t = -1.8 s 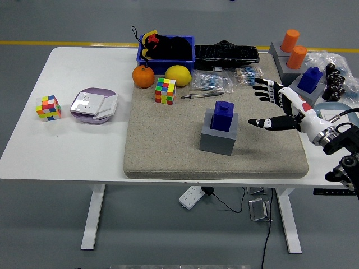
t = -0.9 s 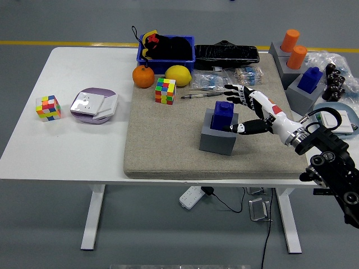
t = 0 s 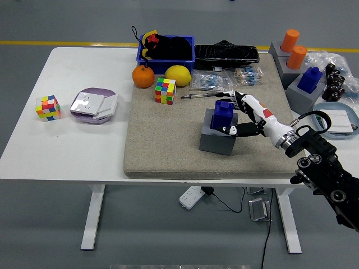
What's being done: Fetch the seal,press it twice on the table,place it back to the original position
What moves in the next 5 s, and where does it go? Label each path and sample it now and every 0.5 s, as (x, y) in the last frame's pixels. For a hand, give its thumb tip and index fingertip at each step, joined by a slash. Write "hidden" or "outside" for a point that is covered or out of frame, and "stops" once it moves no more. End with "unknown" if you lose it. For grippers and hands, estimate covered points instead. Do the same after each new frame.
blue seal block: (222, 117) (223, 117) (225, 113) (240, 95) (271, 109) (271, 123) (271, 129) (266, 105) (242, 101) (232, 106) (228, 112)
five-fingered robot hand: (217, 129)/(216, 95) (224, 125)/(217, 99) (223, 117)/(221, 94) (237, 100)/(237, 75) (269, 115)/(270, 90) (269, 128)/(269, 105) (268, 134)/(268, 112) (264, 111)/(264, 87) (240, 106)/(240, 81) (231, 112)/(229, 87) (225, 116)/(224, 92)

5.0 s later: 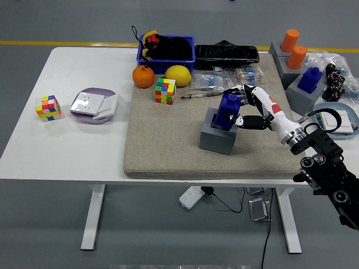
blue seal block: (228, 112) (226, 112) (226, 114) (225, 115) (223, 117) stops
five-fingered robot hand: (225, 116)/(224, 92) (223, 115)/(222, 92) (223, 118)/(222, 95) (223, 120)/(221, 97) (221, 123)/(218, 100) (218, 128)/(217, 97) (226, 125)/(227, 88) (257, 111)/(265, 77) (305, 106)/(317, 76) (329, 105)/(342, 76) (345, 104)/(358, 75)

